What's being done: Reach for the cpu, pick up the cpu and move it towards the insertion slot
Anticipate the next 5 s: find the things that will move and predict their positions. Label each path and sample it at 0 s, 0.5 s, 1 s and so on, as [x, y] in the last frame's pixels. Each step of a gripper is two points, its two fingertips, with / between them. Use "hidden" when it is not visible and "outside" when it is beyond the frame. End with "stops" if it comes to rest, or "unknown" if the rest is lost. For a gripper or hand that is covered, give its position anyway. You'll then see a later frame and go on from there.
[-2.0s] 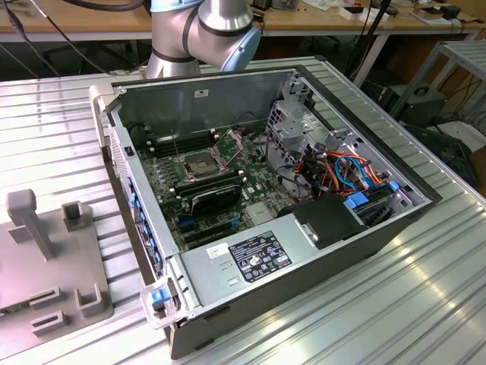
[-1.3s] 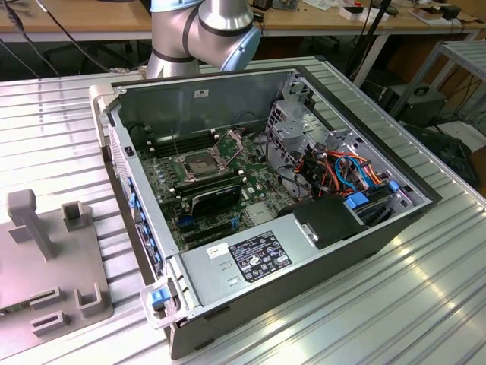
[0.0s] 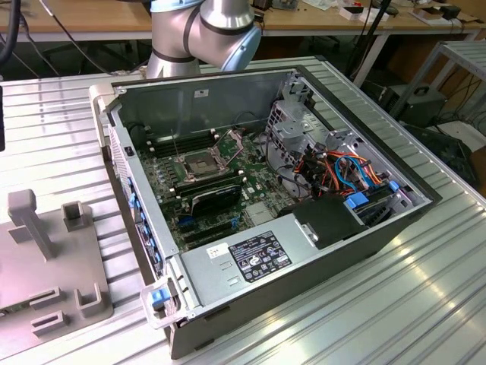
silver square CPU: hidden hidden hidden [0, 178] [0, 170] [0, 163] [3, 156] [10, 151] [17, 146] [22, 144] [25, 143]
black two-finger gripper: outside [0, 192]/[2, 180] [0, 190]/[7, 179] [0, 189]/[14, 177] [0, 181]/[18, 170] [0, 174]/[23, 163] [0, 168]/[29, 157] [0, 163]/[37, 152] [0, 158]/[45, 148] [1, 155]/[49, 145] [3, 154]/[52, 144]

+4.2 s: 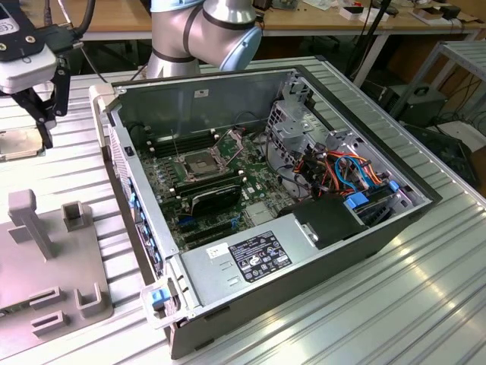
silver square CPU: [20, 144] [23, 143] [26, 142] [29, 141] [32, 140] [36, 139] [41, 138] [46, 136] [51, 134] [55, 132] [61, 130]
black two-finger gripper: [0, 156]/[48, 146] [2, 155]/[51, 145] [3, 154]/[53, 144] [5, 153]/[56, 143] [7, 152]/[59, 142] [10, 151]/[62, 141] [16, 149]/[67, 139] [21, 147]/[72, 138] [27, 145]/[77, 136] [31, 144]/[80, 135] [38, 142]/[86, 133]

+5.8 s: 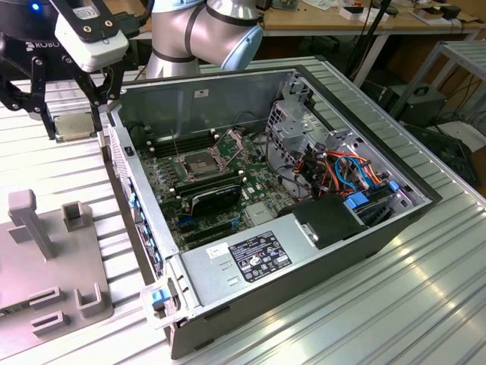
silver square CPU: [75, 126] [80, 125] [83, 123] [85, 122] [88, 120] [90, 119] [94, 118] [98, 116] [104, 114] [114, 111] [121, 110]
black two-finger gripper: [52, 138]/[99, 129] [57, 136]/[103, 128] [61, 135]/[106, 126] [64, 133]/[109, 125] [67, 131]/[111, 123] [69, 130]/[113, 122] [73, 129]/[116, 121] [77, 127]/[120, 119] [83, 125]/[126, 117] [93, 122]/[135, 114] [102, 120]/[142, 113]

